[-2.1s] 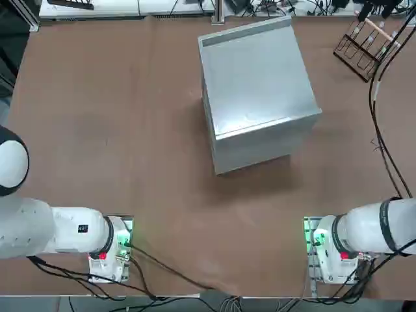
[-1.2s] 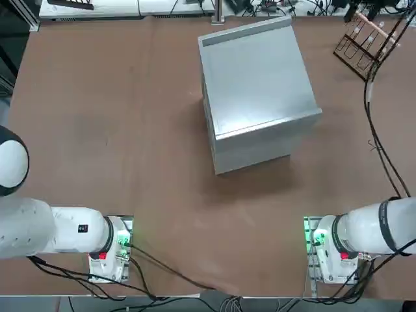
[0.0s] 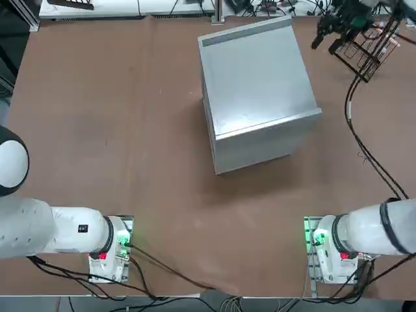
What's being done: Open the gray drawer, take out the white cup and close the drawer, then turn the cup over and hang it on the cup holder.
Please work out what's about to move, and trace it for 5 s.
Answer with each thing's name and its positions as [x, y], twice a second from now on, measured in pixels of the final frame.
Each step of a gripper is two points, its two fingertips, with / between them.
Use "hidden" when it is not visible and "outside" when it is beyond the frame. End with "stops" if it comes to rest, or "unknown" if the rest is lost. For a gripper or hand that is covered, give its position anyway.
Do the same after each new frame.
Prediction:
wooden drawer with gray front: hidden hidden hidden hidden hidden hidden hidden hidden [298, 81] [311, 78] [319, 76]
right gripper: [314, 47]/[332, 51] [305, 64]/[319, 69] [305, 64]/[316, 71] [304, 64]/[313, 73] [302, 65]/[311, 77] [301, 66]/[309, 78] [302, 67]/[308, 79] [310, 66]/[316, 77] [324, 65]/[330, 74] [338, 64]/[342, 72] [347, 63]/[350, 70]

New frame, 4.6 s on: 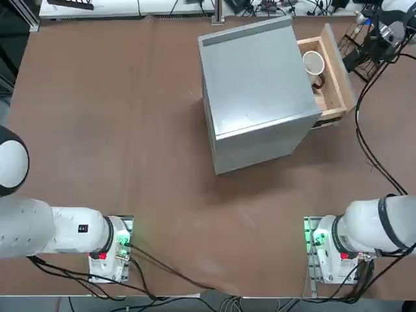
wooden drawer with gray front: [315, 77] [320, 75] [324, 74] stops
white cup with black handle: [312, 69] [317, 68] [320, 67] [321, 66] [321, 66] [321, 66] [321, 66] [321, 65] [320, 63] [320, 61] [336, 41]
right gripper: [342, 64]/[346, 71] [348, 62]/[352, 69] [354, 62]/[359, 67] [359, 52]/[370, 52] [347, 38]/[362, 35] [325, 41]/[339, 37] [312, 56]/[325, 49] [307, 66]/[318, 57] [308, 67]/[318, 57] [309, 68]/[317, 57] [324, 49]/[333, 39]

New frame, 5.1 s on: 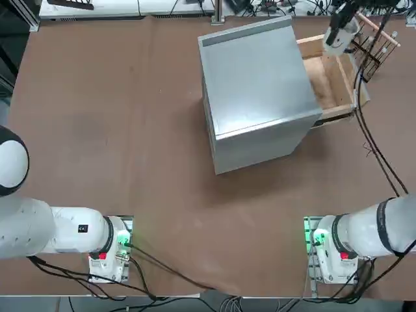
white cup with black handle: [341, 36] [381, 27] [383, 45] [386, 62] [368, 83] [359, 93] stops
right gripper: [328, 44]/[337, 34] [371, 37]/[380, 26] [374, 56]/[383, 45] [378, 75]/[386, 65] [363, 86]/[370, 79] [358, 93]/[364, 85] [356, 94]/[364, 86] [354, 95]/[363, 86] [361, 75]/[367, 72] [356, 64]/[359, 62] [341, 58]/[344, 58]

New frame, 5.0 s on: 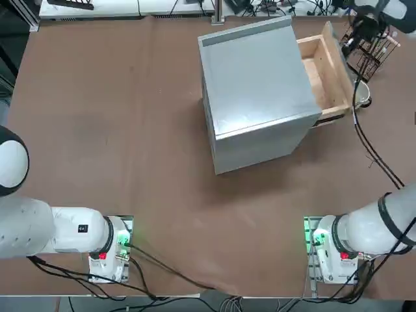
wooden drawer with gray front: [317, 76] [298, 81] [286, 83] hidden hidden hidden hidden hidden hidden hidden hidden
right gripper: [341, 58]/[344, 58] [320, 62]/[323, 64] [309, 66]/[312, 69] [303, 64]/[306, 68] [300, 61]/[304, 66] [303, 49]/[306, 53] [317, 33]/[320, 34] [338, 24]/[341, 24] [367, 26]/[370, 24] [404, 39]/[408, 34] [402, 57]/[402, 60]

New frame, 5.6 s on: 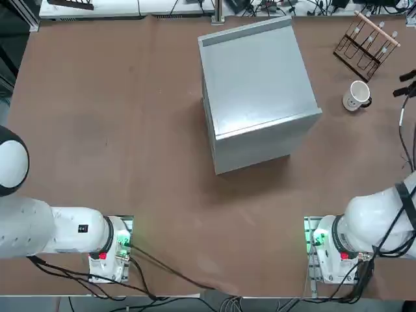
white cup with black handle: [357, 96] [357, 96] [357, 96] [357, 96] [357, 96] [357, 96] [357, 96] [358, 93] [358, 91] [363, 86] [392, 74]
right gripper: [400, 79]/[393, 94] [388, 89]/[383, 102] [382, 92]/[377, 106] [378, 92]/[374, 107] [374, 92]/[370, 108] [369, 95]/[365, 109] [368, 97]/[364, 107] [367, 97]/[364, 105] [367, 96]/[364, 103] [370, 91]/[368, 96] [402, 76]/[401, 81]

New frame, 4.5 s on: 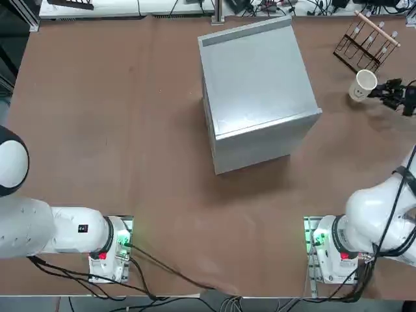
white cup with black handle: [363, 86] [392, 74] [405, 47] [401, 33] [394, 26] [393, 26] [394, 26] [396, 27] hidden hidden hidden
right gripper: [370, 91]/[368, 96] [402, 76]/[401, 81] [415, 52]/[413, 57] [408, 39]/[406, 44] [401, 27]/[399, 32] [400, 24]/[399, 29] [399, 22]/[400, 26] [398, 19]/[401, 23] [385, 27]/[388, 30] [371, 34]/[374, 37] [364, 38]/[367, 41]

